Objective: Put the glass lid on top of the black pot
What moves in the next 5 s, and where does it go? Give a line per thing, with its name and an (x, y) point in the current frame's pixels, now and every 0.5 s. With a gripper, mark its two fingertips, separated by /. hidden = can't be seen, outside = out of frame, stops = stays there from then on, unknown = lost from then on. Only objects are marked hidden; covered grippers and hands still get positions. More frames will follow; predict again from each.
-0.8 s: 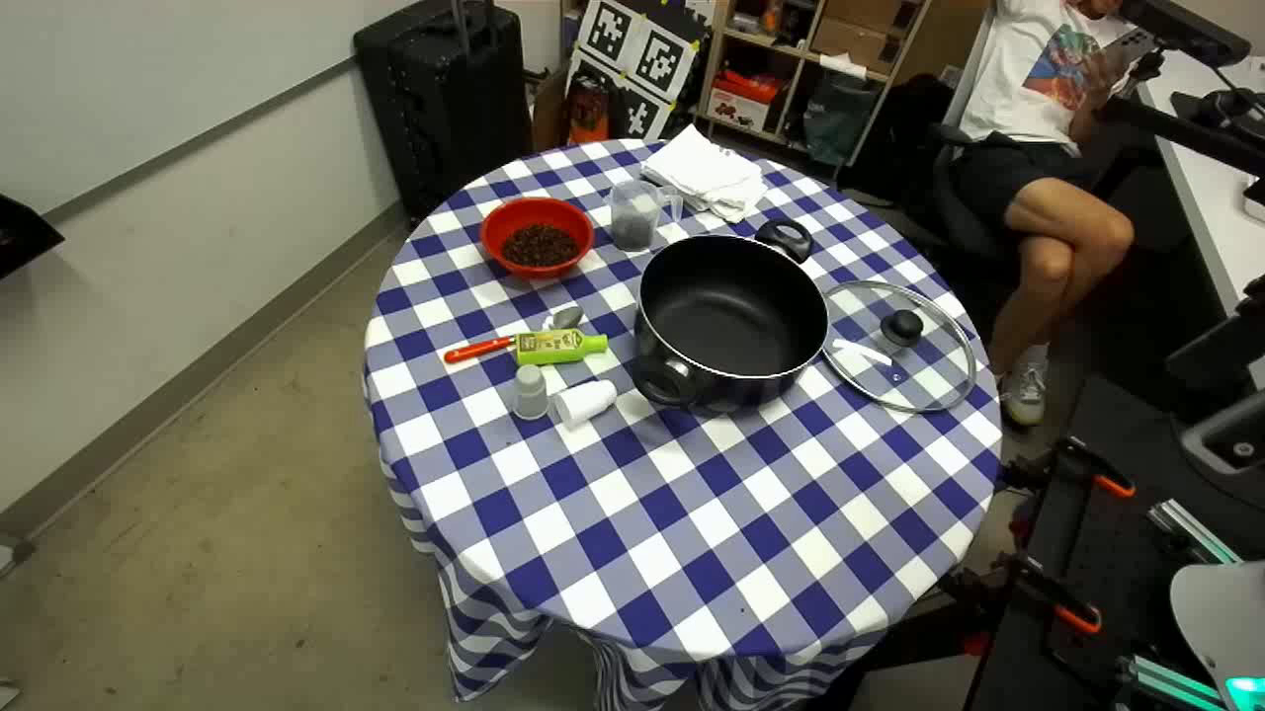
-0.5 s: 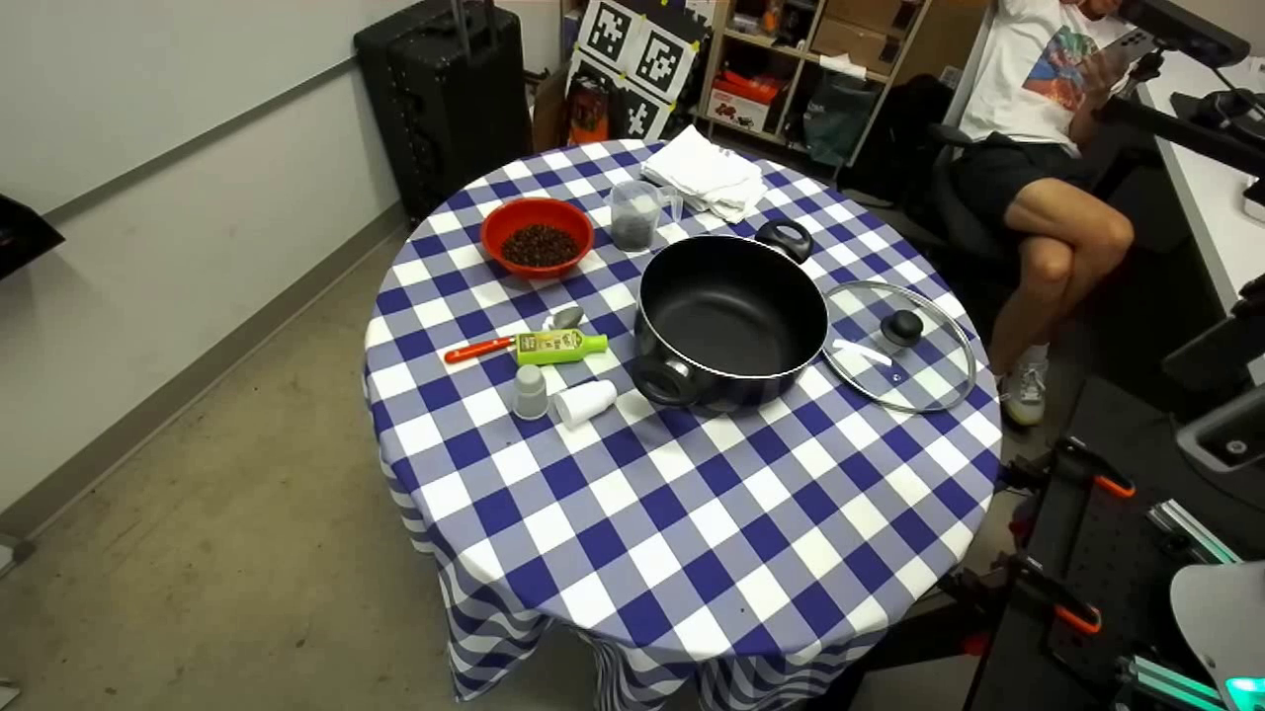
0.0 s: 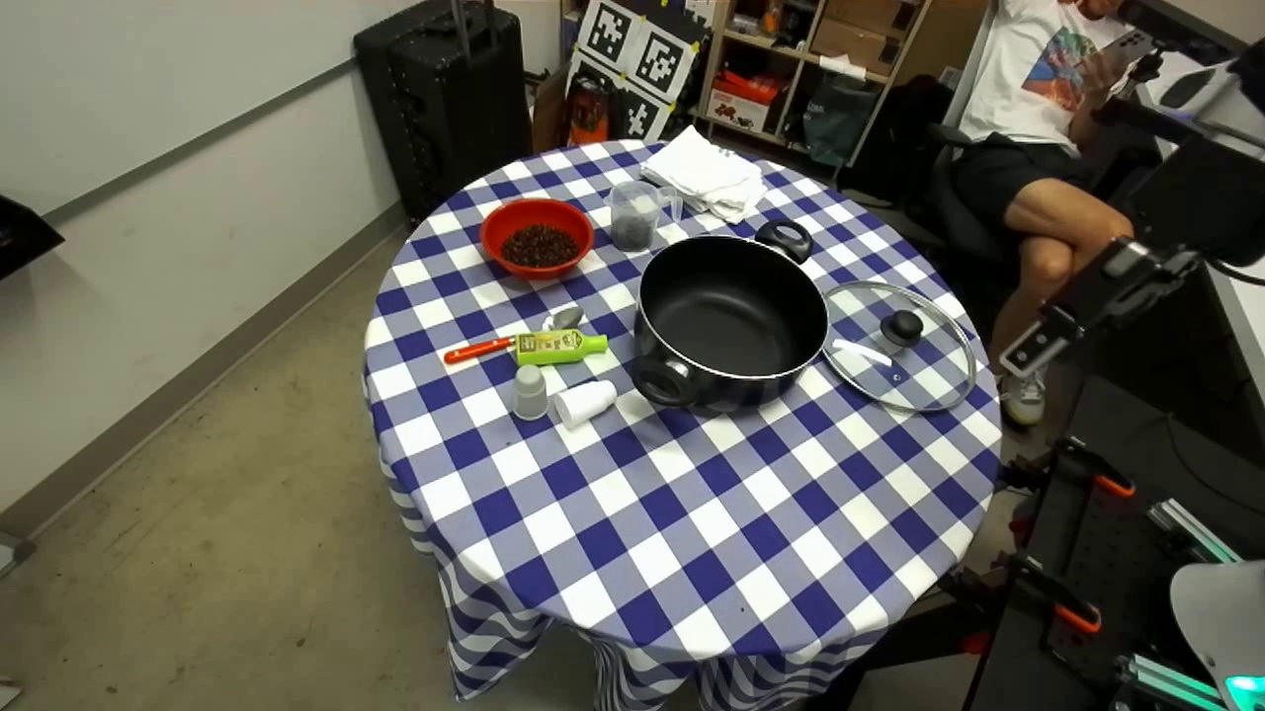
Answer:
glass lid with black knob: (897, 346) (897, 346) (897, 346) (897, 346) (897, 346) (897, 346) (897, 346) (901, 349) (952, 327) (945, 259) (868, 253)
gripper: (1050, 354)/(1011, 367) (1001, 306)/(948, 300) (969, 292)/(916, 291) (936, 295)/(883, 294) (924, 316)/(873, 318) (931, 324)/(880, 328) (917, 329)/(887, 331) (919, 331)/(892, 334) (983, 306)/(953, 309) (994, 221)/(964, 230) (911, 211)/(883, 228)

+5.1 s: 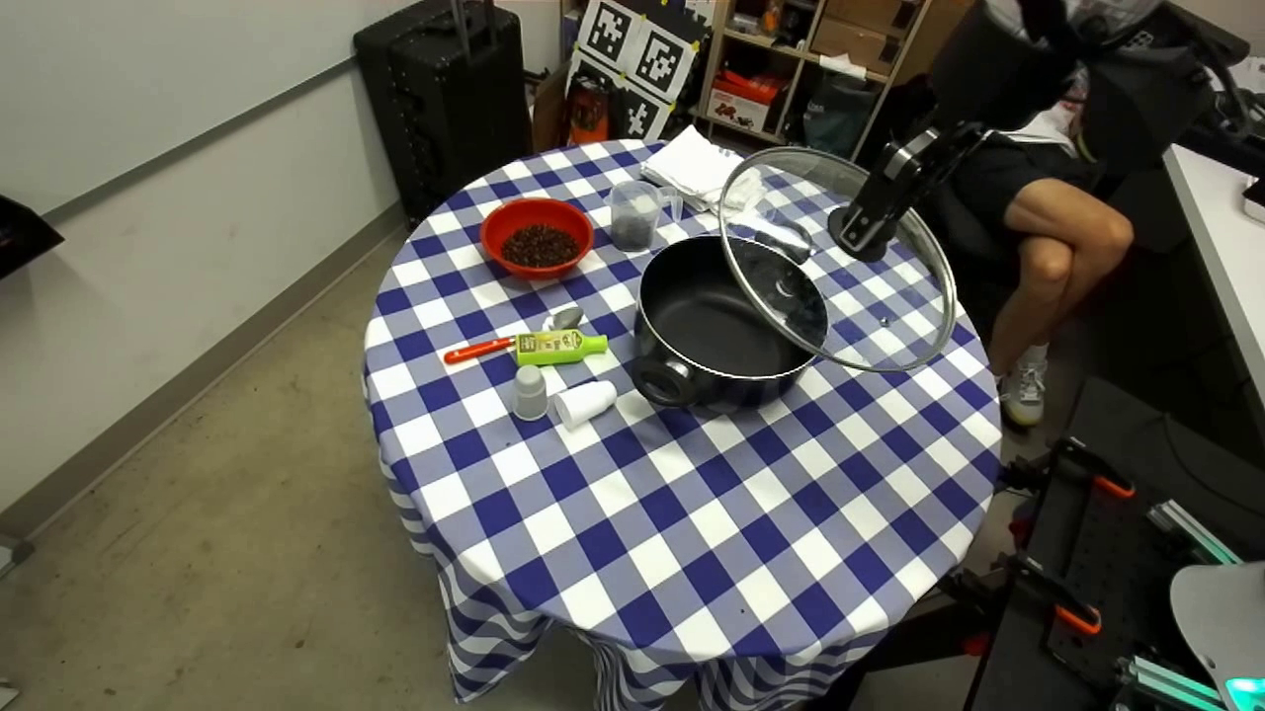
glass lid with black knob: (838, 259) (753, 274) (725, 278) (728, 276) (733, 273) (735, 281) (737, 288) (740, 292) (742, 296) (743, 301) (739, 306)
gripper: (879, 220)/(851, 237) (788, 237)/(764, 252) (757, 246)/(732, 257) (756, 248)/(731, 256) (761, 246)/(736, 254) (763, 253)/(738, 261) (764, 260)/(740, 269) (767, 263)/(743, 273) (767, 266)/(743, 278) stops

